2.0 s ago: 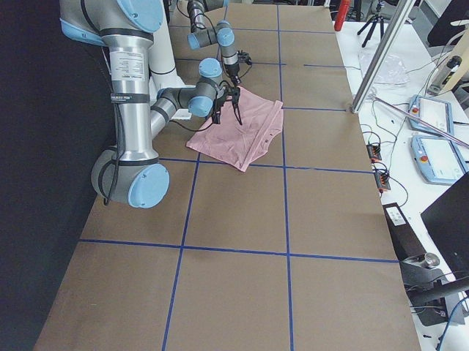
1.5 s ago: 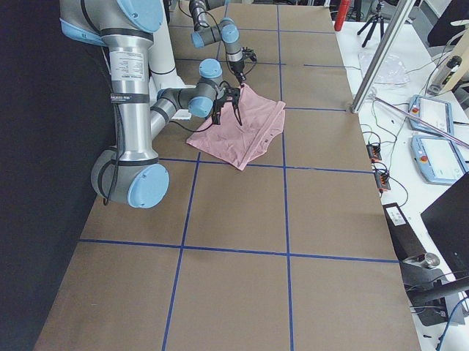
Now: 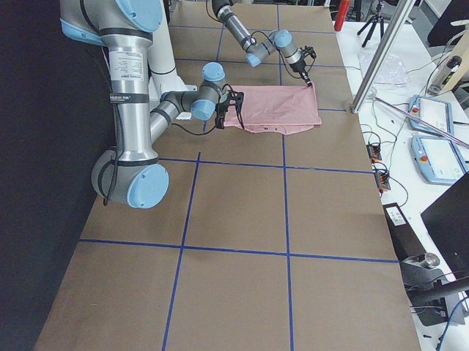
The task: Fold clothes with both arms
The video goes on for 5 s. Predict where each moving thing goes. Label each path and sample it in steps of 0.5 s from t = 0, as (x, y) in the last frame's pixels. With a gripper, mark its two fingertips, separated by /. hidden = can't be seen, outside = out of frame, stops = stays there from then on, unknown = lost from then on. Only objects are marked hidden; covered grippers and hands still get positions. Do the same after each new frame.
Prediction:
robot's left gripper: (309, 86)/(309, 86) (311, 87)/(311, 88) (308, 81)/(311, 88) (287, 73)/(291, 79) (252, 73)/(257, 80) (234, 80)/(240, 88) (228, 82)/(234, 90) (228, 82)/(234, 91) (229, 83)/(234, 91) (230, 84)/(235, 91) (233, 87)/(233, 88)

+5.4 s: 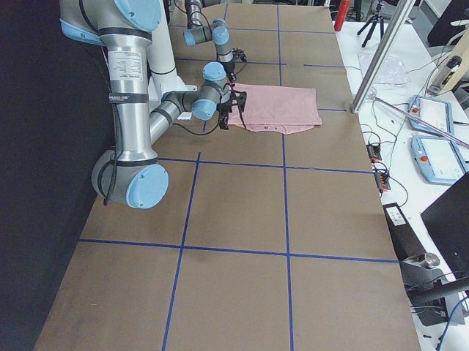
pink shirt: (273, 109) (273, 109) (273, 109) (273, 109) (273, 109) (273, 109) (273, 109) (274, 109) (272, 108) (268, 106) (265, 104)
robot's left gripper: (233, 87)/(233, 87) (234, 84)/(234, 84) (234, 85)/(234, 85) (235, 85)/(235, 85) (235, 84)/(235, 85) (235, 85)/(235, 85) (235, 85)/(235, 85) (235, 85)/(235, 85) (235, 85)/(235, 85) (234, 83)/(234, 83) (224, 74)/(224, 75)
robot's right gripper: (230, 113)/(227, 129) (232, 113)/(226, 128) (236, 106)/(227, 119) (238, 107)/(228, 118) (237, 112)/(227, 121) (236, 115)/(226, 124) (234, 118)/(228, 124) (234, 118)/(230, 122) (234, 119)/(233, 119) (233, 114)/(233, 115) (227, 108)/(227, 108)

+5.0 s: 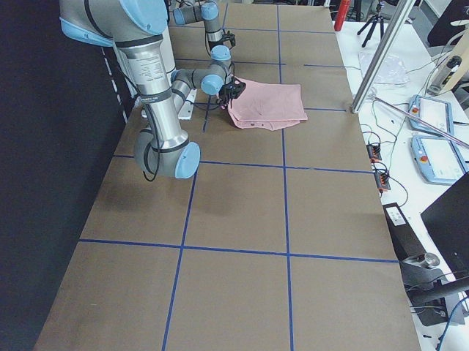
pink shirt: (265, 104) (259, 103) (255, 102) (260, 103) (266, 104) (273, 105) (280, 106) stops
robot's left gripper: (224, 75)/(224, 75) (212, 72)/(212, 72) (216, 73)/(216, 73) (224, 74)/(224, 74) (252, 74)/(252, 74) (288, 72)/(290, 74) (290, 67)/(295, 73) (291, 64)/(295, 70) (297, 37)/(299, 44) (293, 7)/(292, 15) outside
robot's right gripper: (228, 108)/(227, 108) (218, 100)/(217, 101) (221, 102)/(220, 103) (232, 104)/(232, 105) (264, 103)/(263, 103) (299, 106)/(297, 109) (312, 105)/(305, 117) (322, 106)/(316, 120) (326, 129)/(327, 144) (300, 163)/(305, 181) (272, 193)/(277, 216)

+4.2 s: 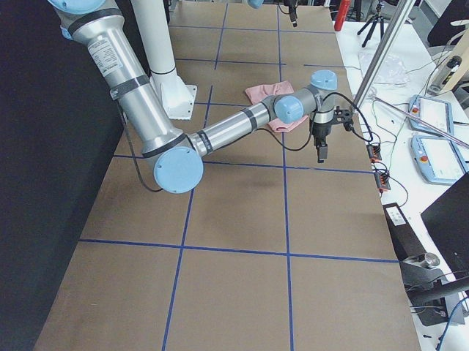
robot's left gripper: (296, 25)/(296, 32) outside/(289, 6) outside outside outside outside stops
robot's right gripper: (320, 142)/(323, 157) (288, 174)/(292, 194) (265, 198)/(269, 222) (260, 202)/(262, 226) (258, 204)/(259, 229) (255, 207)/(256, 232) (253, 212)/(254, 237) (252, 218)/(252, 243) stops

